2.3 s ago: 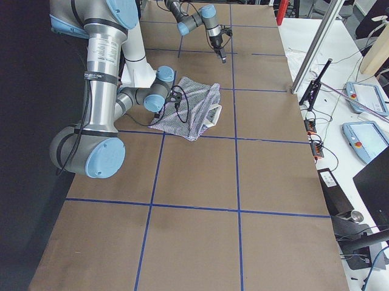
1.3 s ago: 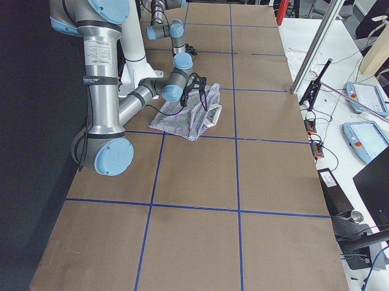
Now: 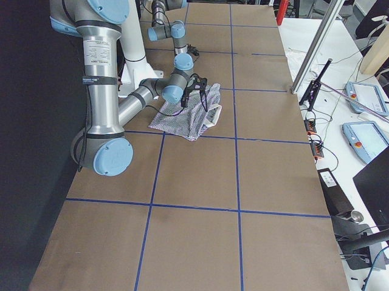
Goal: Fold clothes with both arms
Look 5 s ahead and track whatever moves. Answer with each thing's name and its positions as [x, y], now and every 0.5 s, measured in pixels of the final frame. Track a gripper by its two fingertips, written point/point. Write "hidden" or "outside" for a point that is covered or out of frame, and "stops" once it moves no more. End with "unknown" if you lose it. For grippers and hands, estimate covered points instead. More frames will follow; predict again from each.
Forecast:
striped shirt: [189, 109] [201, 102] [212, 94] [219, 91] [222, 90] stops
robot's left gripper: [186, 79]/[186, 79] [206, 73]/[206, 73] [232, 70]/[232, 70] [250, 74]/[250, 74] [254, 73]/[255, 75] [250, 64]/[253, 70] [242, 54]/[244, 60] stops
robot's right gripper: [189, 92]/[186, 106] [190, 91]/[187, 105] [191, 91]/[187, 105] [192, 89]/[189, 103] [195, 88]/[192, 102] [199, 90]/[197, 102] [198, 87]/[199, 96] [192, 89]/[192, 97] [189, 92]/[189, 99] [188, 94]/[189, 101] [187, 96]/[188, 103]

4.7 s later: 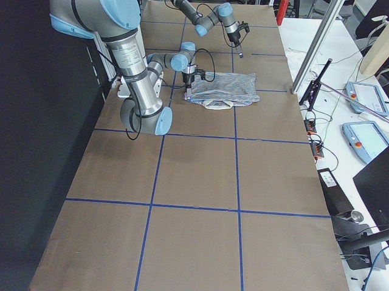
robot's right gripper: [188, 95]/[189, 102] [187, 98]/[188, 105] [189, 105]/[190, 111] [194, 102]/[196, 109] [207, 91]/[210, 99] [207, 95]/[210, 103] [205, 98]/[208, 105] [206, 100]/[209, 107] [208, 108]/[211, 115] [211, 110]/[215, 117] [221, 107]/[225, 114]

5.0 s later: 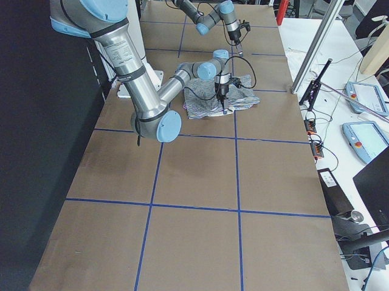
robot's left gripper: [240, 52]/[241, 58] [239, 48]/[241, 53] [239, 45]/[240, 49] stops
robot's right gripper: [220, 107]/[225, 114] [228, 96]/[233, 103] [227, 101]/[232, 108] [224, 103]/[229, 110] [226, 104]/[232, 111] [231, 107]/[237, 114] [242, 118]/[250, 125] [248, 101]/[255, 108] [245, 94]/[251, 102] [242, 100]/[248, 107] [249, 109]/[256, 116]

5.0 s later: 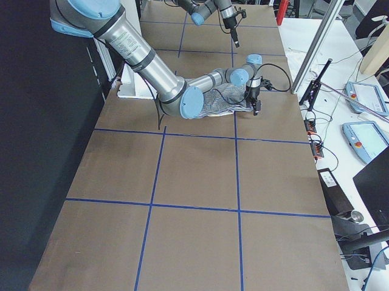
robot's left gripper: [237, 45]/[238, 48] [237, 45]/[238, 48] [222, 50]/[225, 52] [197, 67]/[203, 70] [186, 76]/[192, 80] [182, 79]/[188, 83] [181, 81]/[186, 84] [184, 83]/[184, 83] [185, 80]/[185, 80] [184, 76]/[184, 76] [184, 75]/[184, 75]
robot's right gripper: [248, 108]/[255, 116] [257, 114]/[265, 122] [248, 104]/[256, 115] [232, 103]/[237, 115] [229, 100]/[233, 113] [229, 100]/[233, 113] [229, 100]/[234, 113] [229, 101]/[234, 113] [227, 97]/[228, 110] [215, 87]/[211, 98] [202, 84]/[194, 93]

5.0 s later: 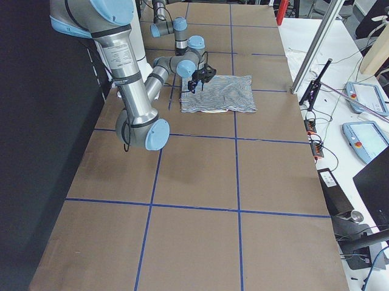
robot's left gripper: [184, 75]/[184, 75] [184, 75]/[184, 76] [183, 75]/[184, 76] [184, 75]/[184, 75] [184, 75]/[184, 75] [183, 75]/[184, 75] [183, 75]/[184, 75] [183, 75]/[184, 75] [182, 72]/[182, 72] [176, 65]/[176, 65] [176, 61]/[176, 61]
robot's right gripper: [203, 84]/[194, 93] [195, 88]/[185, 96] [196, 92]/[185, 98] [194, 96]/[183, 101] [192, 97]/[182, 102] [189, 99]/[184, 102] [189, 99]/[185, 101] [188, 98]/[187, 99] [187, 94]/[186, 95] [179, 86]/[178, 87] [180, 83]/[179, 83]

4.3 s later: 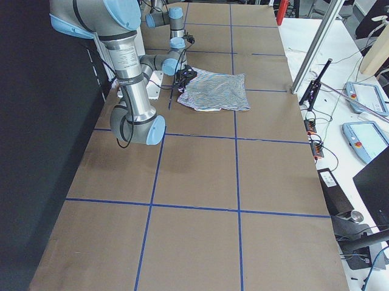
striped shirt: [213, 90] [214, 91] [215, 91] [217, 91] [219, 91] [221, 91] stops
robot's left gripper: [179, 69]/[179, 69] [175, 62]/[175, 62] [184, 59]/[184, 59] [206, 61]/[207, 61] [213, 65]/[213, 65] [242, 59]/[246, 61] [247, 51]/[254, 54] [247, 40]/[252, 44] [246, 40]/[252, 44] [246, 40]/[252, 44] [246, 33]/[250, 37]
robot's right gripper: [184, 91]/[184, 91] [177, 83]/[176, 84] [191, 81]/[190, 82] [216, 81]/[215, 81] [228, 86]/[228, 87] [249, 89]/[245, 93] [255, 85]/[248, 95] [236, 87]/[232, 95] [231, 94]/[229, 101] [240, 101]/[241, 107] [252, 113]/[255, 121]

